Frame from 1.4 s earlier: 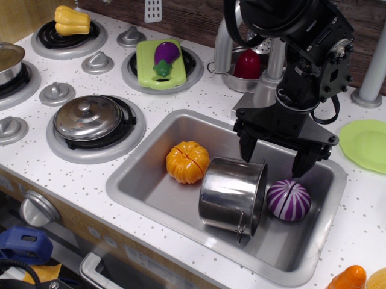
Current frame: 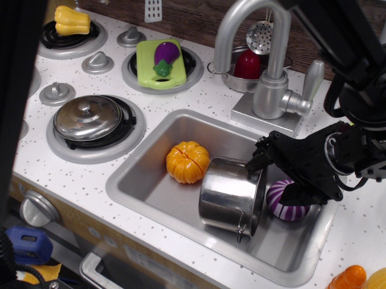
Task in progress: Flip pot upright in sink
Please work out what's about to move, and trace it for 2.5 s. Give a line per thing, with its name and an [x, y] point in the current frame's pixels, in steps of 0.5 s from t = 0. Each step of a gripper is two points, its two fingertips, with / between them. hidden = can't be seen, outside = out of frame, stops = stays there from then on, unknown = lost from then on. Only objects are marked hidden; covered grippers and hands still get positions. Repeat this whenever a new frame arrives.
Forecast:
steel pot with handles: [233, 196] [233, 196] [231, 195] [234, 194] [244, 200] [238, 200]
black robot gripper: [246, 169]/[280, 202] [232, 167]/[263, 200] [222, 165]/[244, 189] [208, 165]/[224, 176] [207, 180]/[220, 183] [198, 181]/[212, 186]

